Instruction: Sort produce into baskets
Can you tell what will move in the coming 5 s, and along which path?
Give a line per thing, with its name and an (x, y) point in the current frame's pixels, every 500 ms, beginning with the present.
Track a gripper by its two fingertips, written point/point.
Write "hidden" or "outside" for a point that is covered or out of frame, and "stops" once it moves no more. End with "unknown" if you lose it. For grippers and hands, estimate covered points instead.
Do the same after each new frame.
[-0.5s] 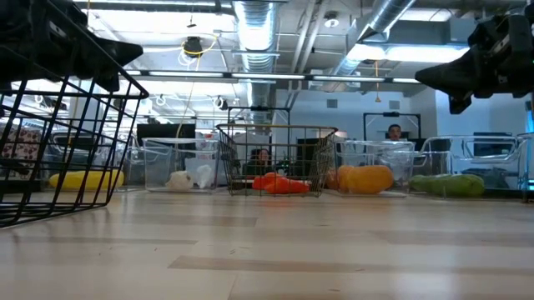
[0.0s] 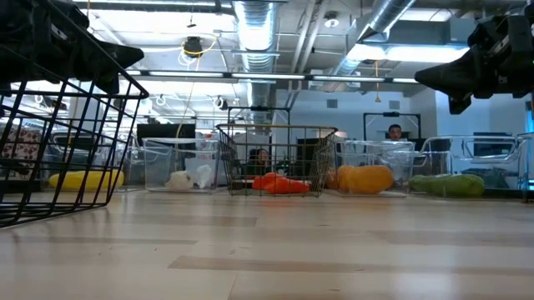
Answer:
robot's left gripper: (142, 54)/(142, 54) (142, 56)/(142, 56) (142, 56)/(142, 56) (143, 57)/(143, 57) (143, 58)/(143, 58) (143, 64)/(143, 64) (143, 74)/(143, 74) (147, 81)/(147, 81) stops

